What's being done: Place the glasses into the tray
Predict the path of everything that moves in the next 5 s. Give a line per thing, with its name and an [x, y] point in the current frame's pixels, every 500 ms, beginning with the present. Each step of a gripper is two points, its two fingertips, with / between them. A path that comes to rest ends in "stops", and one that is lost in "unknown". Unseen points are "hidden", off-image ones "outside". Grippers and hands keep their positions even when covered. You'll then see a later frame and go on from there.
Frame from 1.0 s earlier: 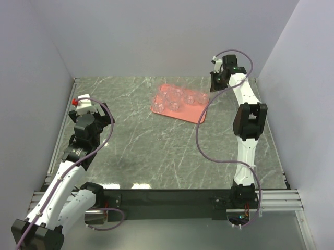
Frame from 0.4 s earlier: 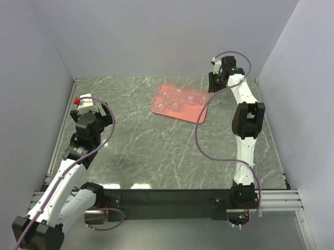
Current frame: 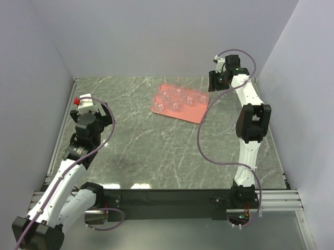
clear glass: [237, 122] [237, 122] [237, 122] [237, 123] [237, 123] [230, 125] [215, 118] [195, 107] [189, 106] [186, 107] [186, 108]
robot's right gripper: [209, 91]/[216, 90] [231, 99]/[239, 99] [242, 115]/[249, 115] [243, 118]/[250, 118] [244, 121]/[246, 121] [243, 121]/[243, 121] [220, 114]/[220, 114] [201, 104]/[201, 104] [195, 101]/[195, 101] [190, 102]/[193, 101] [195, 100]/[202, 97]

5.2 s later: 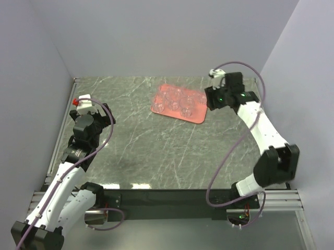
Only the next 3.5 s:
robot's left gripper: [90, 113]/[109, 109] [90, 113]/[110, 109] [94, 115]/[114, 111] [93, 117]/[113, 114] stops
robot's right gripper: [207, 105]/[217, 101] [231, 118]/[246, 116] [235, 122]/[255, 122] [240, 121]/[259, 125] [251, 119]/[270, 127] [251, 120]/[270, 128] [253, 120]/[271, 129] [254, 120]/[272, 129]

